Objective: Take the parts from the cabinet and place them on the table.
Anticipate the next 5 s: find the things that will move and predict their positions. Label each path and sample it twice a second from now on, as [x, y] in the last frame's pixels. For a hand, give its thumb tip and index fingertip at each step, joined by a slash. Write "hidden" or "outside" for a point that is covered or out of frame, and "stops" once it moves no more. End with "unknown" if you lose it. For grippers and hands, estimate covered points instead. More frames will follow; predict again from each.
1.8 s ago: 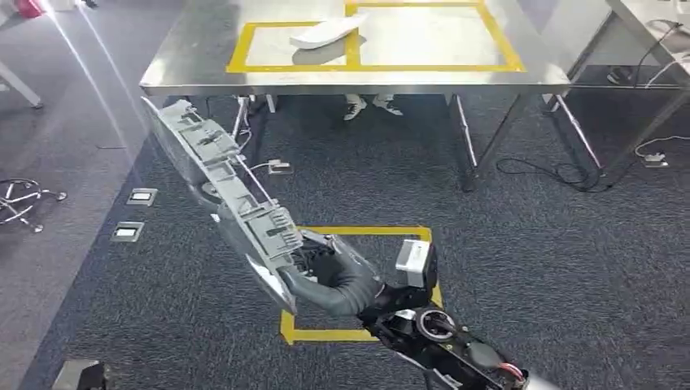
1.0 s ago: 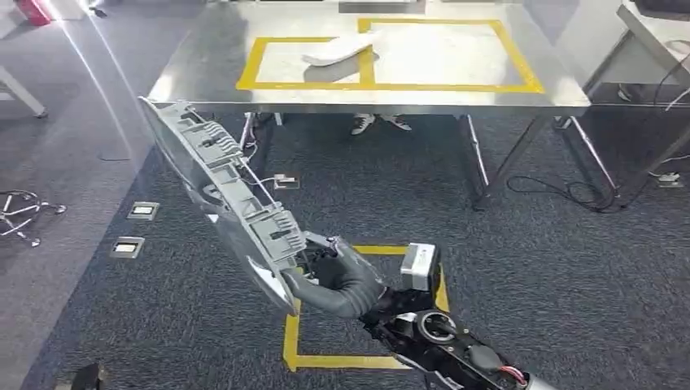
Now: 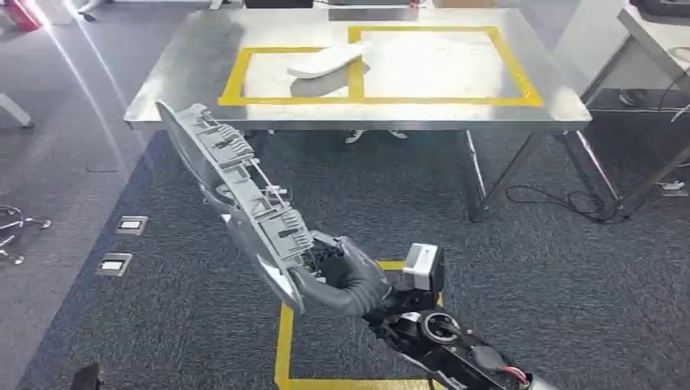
gray plastic hubcap: [233, 206] [221, 202] [217, 200] [222, 198] [227, 196] [227, 198] [223, 203] [226, 203] [235, 201] [246, 199] [256, 195]
right five-fingered robot hand: [291, 274]/[305, 243] [283, 272]/[296, 241] [279, 269]/[292, 238] [282, 266]/[296, 237] [285, 264]/[299, 235] [284, 264]/[299, 235] [281, 267]/[296, 238] [282, 267]/[296, 238] [291, 265]/[305, 237] [301, 263]/[315, 236] [309, 260]/[323, 233]

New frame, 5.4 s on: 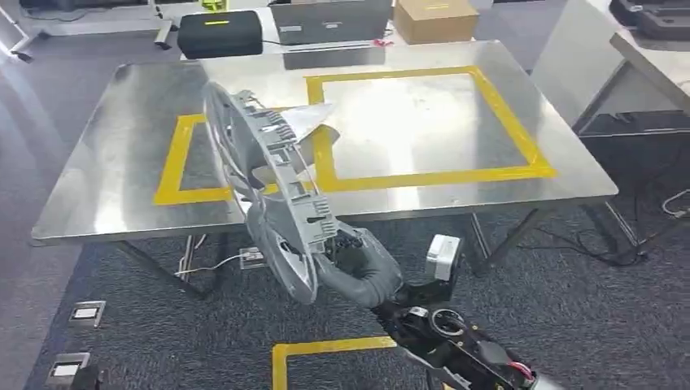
gray plastic hubcap: [264, 192] [250, 197] [244, 198] [249, 197] [281, 178] [330, 149] [360, 134] [369, 138] [370, 168] [390, 184] [388, 185]
right five-fingered robot hand: [315, 257]/[330, 231] [306, 259]/[320, 233] [298, 259]/[314, 233] [301, 258]/[317, 233] [317, 243]/[336, 220] [345, 222]/[367, 198] [346, 207]/[365, 183] [339, 203]/[351, 181] [334, 216]/[339, 194] [343, 223]/[349, 198] [337, 224]/[337, 190]

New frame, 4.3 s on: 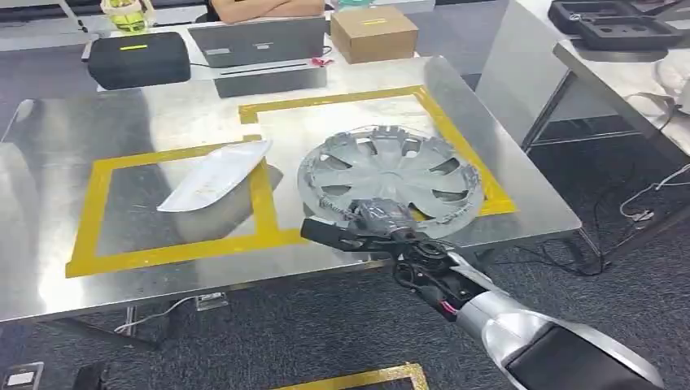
gray plastic hubcap: [390, 183] [389, 185] [387, 186] [382, 188] [363, 190] [343, 191] [315, 195] [276, 201] [216, 215] [151, 238] [100, 263]
right five-fingered robot hand: [345, 223]/[354, 201] [340, 223]/[342, 193] [334, 224]/[331, 185] [342, 227]/[327, 178] [401, 240]/[357, 181] [460, 253]/[386, 183] [507, 265]/[408, 187] [524, 275]/[423, 194] [522, 277]/[420, 193] [517, 274]/[412, 190] [524, 276]/[416, 189]

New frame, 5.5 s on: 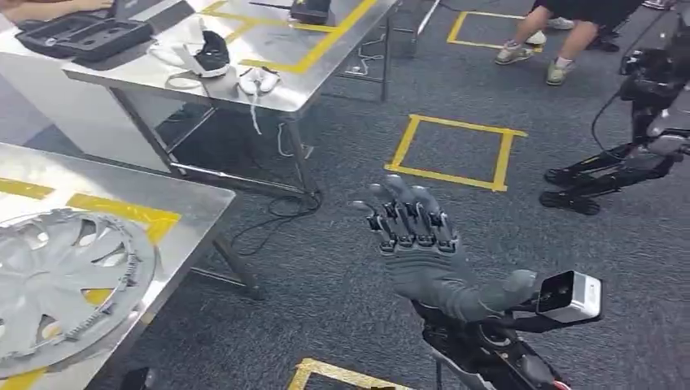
gray plastic hubcap: [49, 289] [10, 321] [2, 343] hidden hidden hidden hidden hidden hidden hidden hidden
right five-fingered robot hand: [530, 277]/[420, 189] [532, 276]/[421, 186] [533, 274]/[422, 183] [541, 274]/[431, 181] [539, 274]/[429, 183] [534, 271]/[424, 181] [536, 269]/[427, 179] [544, 268]/[439, 178] [540, 262]/[436, 173] [559, 268]/[458, 177] [558, 266]/[457, 175]

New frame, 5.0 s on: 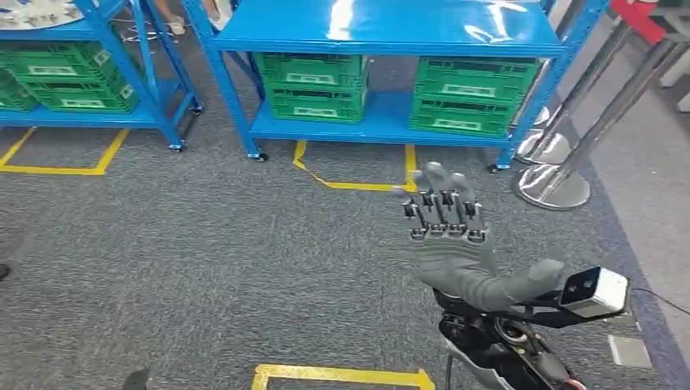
right five-fingered robot hand: [558, 266]/[457, 175] [488, 243]/[459, 198] outside outside outside outside outside outside outside outside outside

